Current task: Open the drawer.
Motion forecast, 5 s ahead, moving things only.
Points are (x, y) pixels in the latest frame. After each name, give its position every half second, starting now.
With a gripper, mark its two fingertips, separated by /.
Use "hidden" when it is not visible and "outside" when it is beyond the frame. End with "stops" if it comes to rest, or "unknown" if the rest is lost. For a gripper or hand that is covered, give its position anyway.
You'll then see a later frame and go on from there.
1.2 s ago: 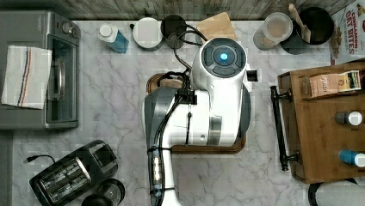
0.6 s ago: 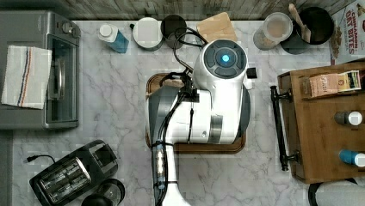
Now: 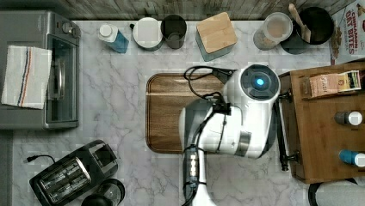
wooden drawer with black handle: (319, 125) (319, 125) (319, 125) (319, 125) (319, 125) (319, 125) (318, 125) (314, 126) (308, 126) (282, 130) (268, 131)
gripper: (243, 107)/(215, 104) (287, 110)/(259, 110) (311, 120)/(283, 117) (297, 118)/(270, 118) (295, 110)/(268, 113) (290, 111)/(265, 112) (282, 118)/(259, 120) (275, 125)/(253, 127) (267, 121)/(244, 122) (235, 123)/(213, 125) (224, 124)/(202, 123)

